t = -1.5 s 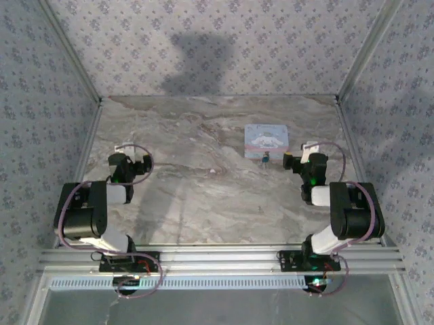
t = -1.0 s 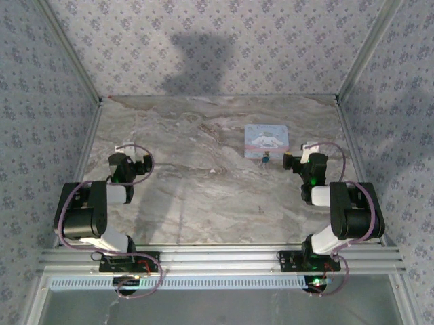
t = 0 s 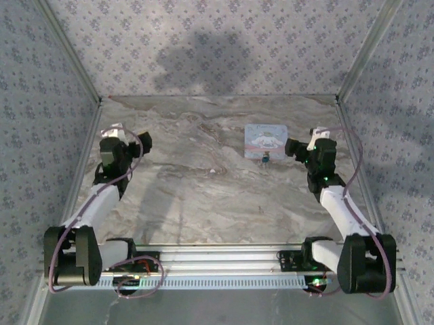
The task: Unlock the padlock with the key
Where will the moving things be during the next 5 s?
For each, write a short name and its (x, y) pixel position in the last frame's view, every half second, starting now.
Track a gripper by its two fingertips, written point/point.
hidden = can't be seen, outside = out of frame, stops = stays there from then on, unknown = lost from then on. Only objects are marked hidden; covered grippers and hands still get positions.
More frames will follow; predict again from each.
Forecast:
small silver key: (261, 210) hidden hidden hidden hidden hidden hidden hidden (238, 156) (235, 157) (232, 158)
robot's left gripper: (123, 140)/(145, 134) (175, 155)/(194, 152) (180, 158)/(198, 154) (180, 158)/(198, 154) (180, 158)/(198, 155) (180, 158)/(198, 155) (180, 158)/(198, 155) (184, 160)/(200, 155) (211, 152)/(220, 150) (226, 157)/(232, 155) (228, 153)/(234, 149)
robot's right gripper: (292, 140)/(315, 144) (259, 185)/(276, 186) (252, 206)/(264, 204) (254, 210)/(263, 208) (255, 213)/(264, 211) (259, 214)/(264, 213) (262, 213)/(262, 213) (257, 195)/(257, 195) (243, 163)/(243, 163) (234, 161)/(234, 161) (233, 162)/(233, 162)

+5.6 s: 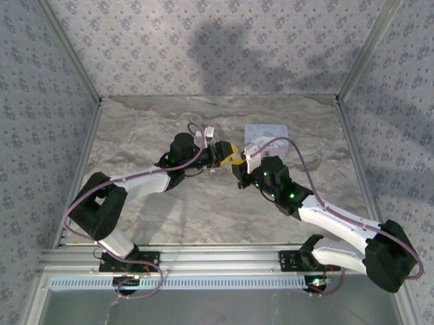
small silver key: (231, 159) (231, 159) (231, 157) (226, 147) (227, 147) (227, 147) (233, 148) (252, 151) (264, 158) stops
robot's left gripper: (234, 154)/(237, 149) (235, 152)/(236, 151) (233, 149)/(233, 149) (229, 138)/(229, 138) (230, 138)/(230, 138) (230, 138)/(230, 138) (229, 139)/(230, 139) (221, 135)/(232, 134) (234, 147)/(248, 143) (239, 148)/(251, 143) (238, 149)/(250, 146)
robot's right gripper: (232, 162)/(232, 162) (232, 163)/(232, 163) (234, 164)/(239, 161) (238, 157)/(244, 153) (228, 152)/(232, 149) (226, 150)/(228, 149) (230, 150)/(230, 150) (253, 153)/(253, 153) (265, 162)/(265, 162) stops

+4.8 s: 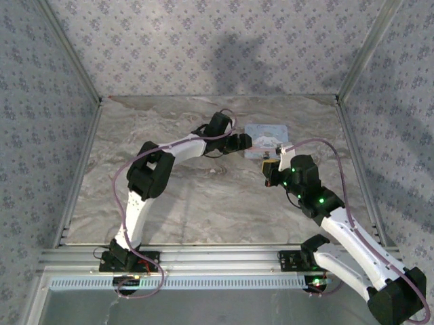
light blue tin box: (267, 142) (253, 148) (240, 154) (232, 158) stops
small teal padlock: (265, 158) (248, 164) (231, 169) (220, 173) (220, 173) hidden hidden hidden hidden hidden hidden
small silver key: (264, 160) (261, 162) (258, 165) (249, 165) (233, 157) (232, 157) (231, 158) (232, 158) (232, 158) (238, 157) (238, 168)
robot's left gripper: (238, 149)/(250, 145) (230, 154)/(242, 152) (203, 157)/(215, 153) (190, 161)/(206, 157) (205, 165)/(217, 169) (214, 171)/(224, 175) (216, 173)/(224, 177) (219, 173)/(226, 177) (221, 173)/(224, 175) (222, 175)/(225, 176) (227, 176)/(229, 175)
robot's right gripper: (264, 163)/(264, 163) (264, 164)/(264, 164) (259, 167)/(259, 167) (251, 164)/(251, 164) (235, 157)/(235, 157) (234, 157)/(234, 157) (233, 158)/(233, 158) (233, 158)/(233, 158) (234, 157)/(234, 157) (239, 157)/(239, 157) (242, 181)/(242, 181)

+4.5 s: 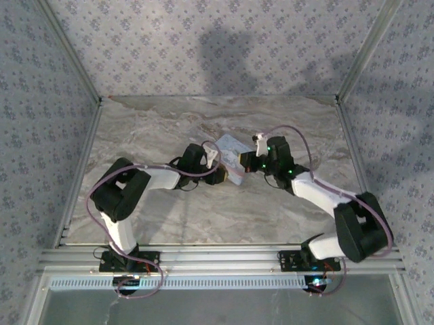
small silver key: (238, 157) (238, 168) (239, 180) (238, 183) (237, 180) (235, 178) (234, 177) (233, 175) (232, 173) (230, 175) (226, 180)
robot's left gripper: (223, 175)/(225, 176) (227, 176)/(230, 175) (229, 176)/(231, 175) (229, 176)/(231, 175) (229, 176)/(232, 174) (229, 176)/(232, 175) (230, 175)/(232, 174) (229, 174)/(232, 172) (228, 170)/(231, 169) (226, 177)/(233, 174) (213, 178)/(221, 171)
robot's right gripper: (239, 157)/(239, 157) (242, 183)/(242, 183) (240, 190)/(240, 190) (238, 186)/(238, 186) (238, 183)/(238, 183) (237, 183)/(237, 183) (236, 182)/(236, 182) (234, 178)/(234, 178) (233, 174)/(233, 174) (233, 178)/(233, 178) (229, 181)/(229, 181)

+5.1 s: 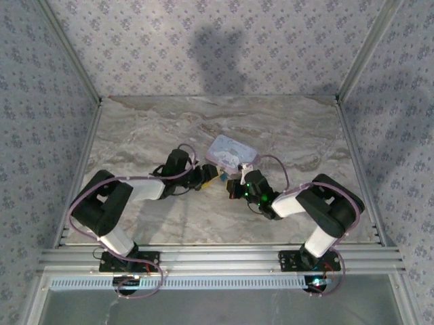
robot's left gripper: (212, 180)/(219, 174) (216, 180)/(220, 174) (218, 180)/(221, 176) (219, 178)/(220, 176) (218, 177)/(218, 176) stops
robot's right gripper: (227, 182)/(227, 182) (225, 183)/(225, 183) (221, 183)/(221, 183) (220, 182)/(223, 183) (227, 180)/(238, 175) (223, 196)/(229, 183) (220, 186)/(223, 179) (221, 181)/(223, 179) (222, 179)/(222, 179) stops

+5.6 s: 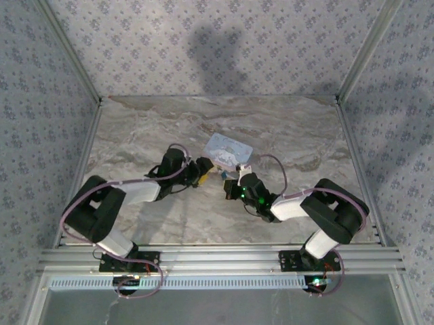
robot's left gripper: (207, 175)/(214, 166) (196, 153)/(206, 144) (203, 156)/(213, 150) (202, 162)/(212, 157) (203, 166)/(212, 161) (203, 167)/(212, 162) (203, 167)/(212, 162) (203, 167)/(212, 162) (203, 167)/(212, 162) (203, 169)/(213, 164) (202, 170)/(212, 165)
robot's right gripper: (226, 181)/(226, 181) (226, 183)/(227, 183) (232, 177)/(240, 178) (232, 166)/(240, 166) (233, 166)/(241, 165) (223, 171)/(231, 170) (220, 168)/(227, 168) (222, 168)/(225, 168) (225, 168)/(225, 168) (229, 169)/(229, 169) (233, 168)/(233, 168)

